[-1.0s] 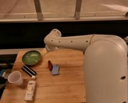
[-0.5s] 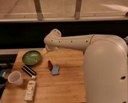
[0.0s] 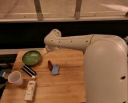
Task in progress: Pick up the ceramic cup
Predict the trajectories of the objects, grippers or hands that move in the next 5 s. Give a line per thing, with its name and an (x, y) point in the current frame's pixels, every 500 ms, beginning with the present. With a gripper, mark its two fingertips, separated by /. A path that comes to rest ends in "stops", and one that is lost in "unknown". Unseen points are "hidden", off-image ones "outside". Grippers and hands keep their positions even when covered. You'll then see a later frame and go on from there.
robot's right gripper: (43, 55)/(56, 50) (43, 55)/(56, 50) (43, 55)/(56, 50) (38, 53)/(50, 48) (23, 59)/(35, 51) (24, 59)/(36, 51) (19, 64)/(30, 54) (15, 71)/(26, 60) (13, 77)/(24, 66) (14, 80)/(23, 71) (18, 77)/(20, 75)

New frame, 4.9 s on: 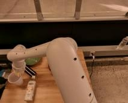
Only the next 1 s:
translucent white cup: (16, 79) (16, 77) (20, 67)
robot's right gripper: (17, 78)/(21, 74) (18, 74)/(19, 74) (22, 65)/(22, 65)

